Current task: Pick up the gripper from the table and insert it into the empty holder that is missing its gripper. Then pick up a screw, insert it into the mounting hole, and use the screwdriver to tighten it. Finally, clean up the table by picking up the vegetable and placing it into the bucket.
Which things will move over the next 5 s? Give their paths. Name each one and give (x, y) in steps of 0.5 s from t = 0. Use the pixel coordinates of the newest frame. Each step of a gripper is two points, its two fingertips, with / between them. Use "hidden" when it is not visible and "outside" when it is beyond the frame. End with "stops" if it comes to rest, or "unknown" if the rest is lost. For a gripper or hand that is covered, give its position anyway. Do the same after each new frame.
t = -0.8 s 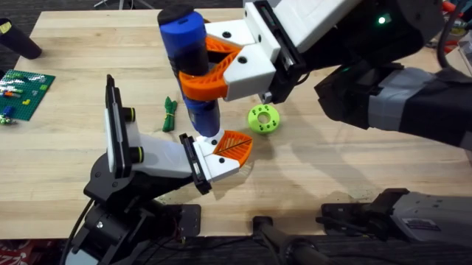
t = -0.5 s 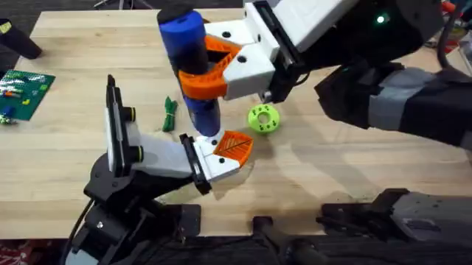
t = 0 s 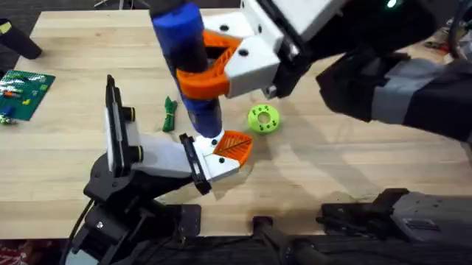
right gripper: (178, 79)/(174, 49) (174, 77)/(169, 42) (174, 84)/(170, 50) (174, 91)/(170, 58) (176, 88)/(172, 56) (177, 84)/(174, 53) stops

